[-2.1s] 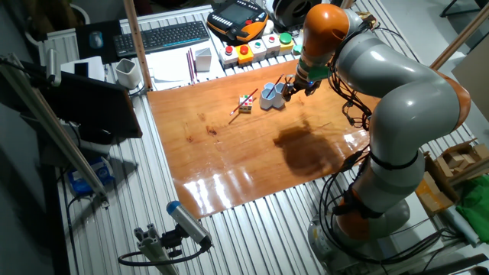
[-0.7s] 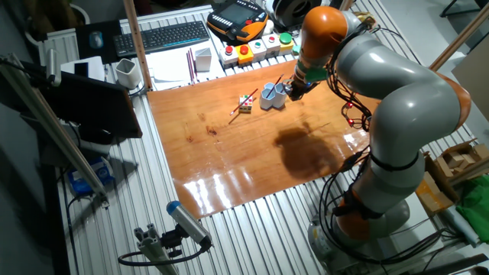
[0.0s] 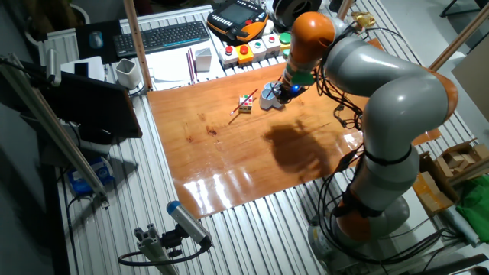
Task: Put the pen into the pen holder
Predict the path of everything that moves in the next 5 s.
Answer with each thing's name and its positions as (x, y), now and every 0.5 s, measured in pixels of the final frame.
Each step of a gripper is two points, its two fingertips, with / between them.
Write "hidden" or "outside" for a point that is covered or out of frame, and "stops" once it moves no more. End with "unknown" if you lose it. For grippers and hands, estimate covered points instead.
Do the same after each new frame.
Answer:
robot gripper: (283, 102)/(280, 96) (280, 103)/(273, 95) (279, 104)/(269, 94) (278, 105)/(267, 94) (278, 105)/(266, 94) stops

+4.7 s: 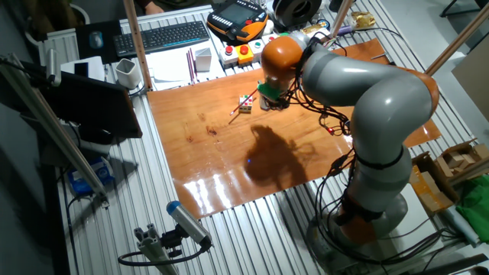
robot gripper: (278, 108)/(264, 95) (276, 107)/(262, 95) (274, 107)/(261, 95) (273, 108)/(260, 95) (271, 107)/(258, 94) (264, 105)/(252, 92) (255, 104)/(244, 91) (248, 105)/(237, 92) (246, 107)/(235, 94) stops

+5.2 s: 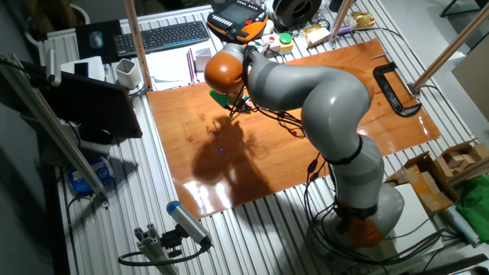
red pencil: (244, 102) (244, 102) (244, 102) (244, 102) hidden hidden hidden hidden hidden hidden (249, 92)
robot gripper: (247, 109)/(236, 96) (246, 108)/(235, 95) (247, 108)/(236, 95) (248, 108)/(238, 95) (248, 108)/(238, 95) (248, 108)/(238, 95) (247, 106)/(240, 98) (245, 103)/(243, 100) (246, 101)/(244, 99) (248, 97)/(246, 95) (251, 94)/(248, 92)

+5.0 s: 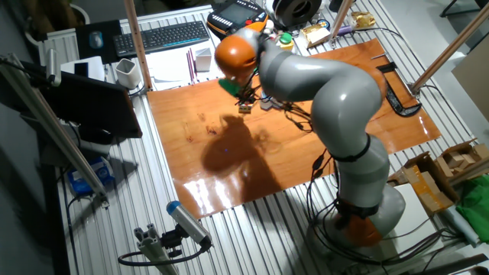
red pencil: (249, 92) (253, 88) (257, 86) (260, 84) (261, 84) (262, 84) (263, 83) (266, 82) (270, 81) stops
robot gripper: (251, 94)/(248, 92) (254, 90)/(252, 87) (258, 87)/(256, 85) (262, 86)/(259, 83) (263, 86)/(261, 83) (263, 86)/(261, 83) (265, 85)/(262, 83) (267, 84)/(265, 81) (271, 82)/(269, 80) stops

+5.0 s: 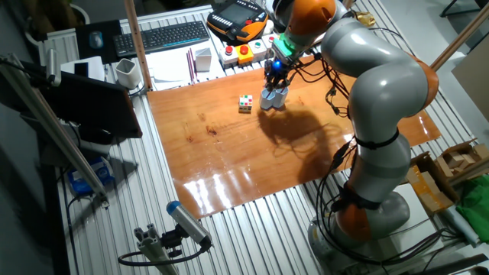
red pencil: (273, 81) (273, 81) (274, 81) (275, 81) (276, 81) (276, 81) (276, 81) (277, 82) (279, 85) stops

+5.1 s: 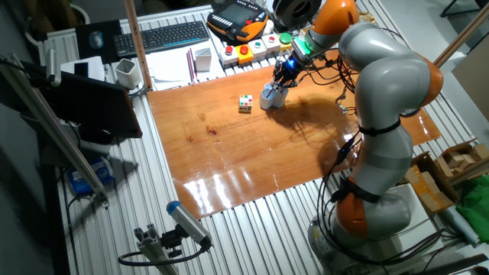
robot gripper: (282, 86)/(280, 84) (283, 88)/(280, 85) (283, 88)/(280, 86) (283, 88)/(280, 86) (286, 89)/(276, 83) (287, 88)/(275, 81) (288, 84)/(275, 78) (288, 82)/(273, 77) (287, 83)/(270, 79) stops

